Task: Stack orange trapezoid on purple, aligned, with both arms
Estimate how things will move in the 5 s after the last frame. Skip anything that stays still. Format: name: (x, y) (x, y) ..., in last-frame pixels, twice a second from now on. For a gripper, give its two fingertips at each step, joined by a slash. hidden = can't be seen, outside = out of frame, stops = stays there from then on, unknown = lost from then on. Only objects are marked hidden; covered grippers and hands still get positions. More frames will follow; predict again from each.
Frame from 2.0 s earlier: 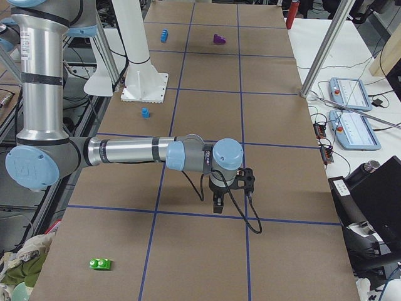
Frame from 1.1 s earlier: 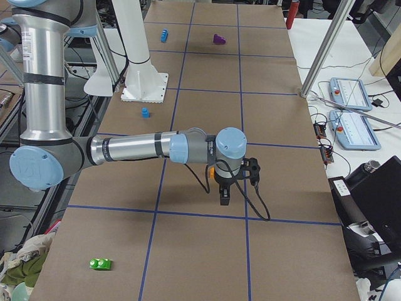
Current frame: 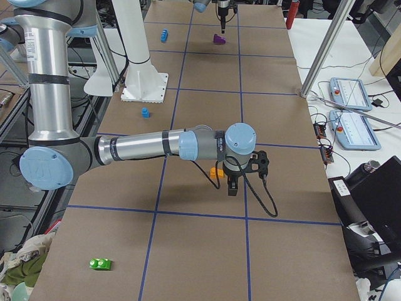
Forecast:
purple trapezoid block: (219, 40) (219, 40) (219, 40) (221, 39) (224, 39) (229, 49) (235, 67) (238, 81) (238, 85) (236, 87) (235, 89)
robot's left gripper: (222, 29)/(222, 35) (217, 35)/(217, 41) (215, 37)/(215, 43) (215, 40)/(215, 42) (218, 39)/(217, 41) (226, 47)/(225, 49) (230, 66)/(228, 69) (235, 79)/(233, 82) (234, 85)/(231, 88) (234, 85)/(229, 90) (246, 71)/(240, 78)
robot's right gripper: (231, 169)/(231, 191) (231, 169)/(231, 191) (231, 169)/(231, 191) (231, 168)/(231, 190) (232, 169)/(232, 191) (232, 169)/(232, 191) (231, 169)/(231, 191) (231, 168)/(231, 190) (233, 167)/(232, 189) (233, 166)/(233, 187) (234, 154)/(233, 173)

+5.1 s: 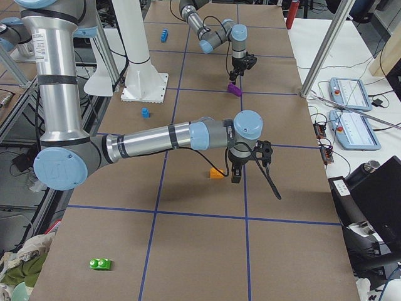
orange trapezoid block: (217, 173) (217, 173) (217, 173) (217, 173) (217, 173) (216, 171) (219, 162) (230, 129) (241, 95) (244, 80) (239, 80)
robot's left gripper: (248, 69)/(242, 76) (253, 55)/(248, 62) (253, 53)/(247, 60) (253, 53)/(247, 60) (252, 53)/(246, 60) (252, 53)/(246, 60) (252, 52)/(246, 59) (253, 44)/(247, 51) (253, 26)/(247, 32) (248, 6)/(242, 12) (246, 4)/(240, 10)
robot's right gripper: (233, 152)/(232, 171) (222, 152)/(221, 168) (215, 158)/(216, 174) (215, 164)/(217, 179) (216, 166)/(218, 178) (215, 168)/(216, 178) (214, 166)/(215, 172) (234, 136)/(234, 142) (245, 88)/(244, 92) (238, 74)/(236, 77) (236, 79)/(233, 81)

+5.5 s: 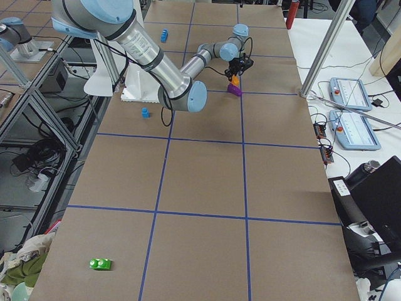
robot's left gripper: (246, 4)/(240, 10) (246, 4)/(240, 10) (246, 4)/(240, 10) (246, 4)/(239, 10) (245, 4)/(239, 10) (245, 4)/(239, 10) (245, 4)/(239, 10) (245, 4)/(239, 10) outside/(238, 6) outside/(235, 2) outside/(231, 1)
robot's right gripper: (233, 79)/(230, 81) (233, 80)/(230, 83) (234, 80)/(230, 82) (232, 80)/(229, 83) (232, 82)/(228, 84) (231, 83)/(228, 85) (231, 82)/(228, 85) (239, 68)/(230, 75) (241, 76)/(234, 86) (245, 121)/(243, 136) (231, 166)/(231, 186)

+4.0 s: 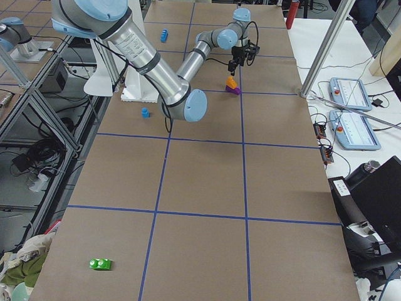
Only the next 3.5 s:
robot's left gripper: (244, 0)/(238, 6) outside/(235, 2) outside/(231, 1) outside outside stops
robot's right gripper: (241, 73)/(234, 83) (245, 118)/(242, 132) (232, 164)/(232, 183) (221, 191)/(221, 213) (220, 189)/(220, 212) stops

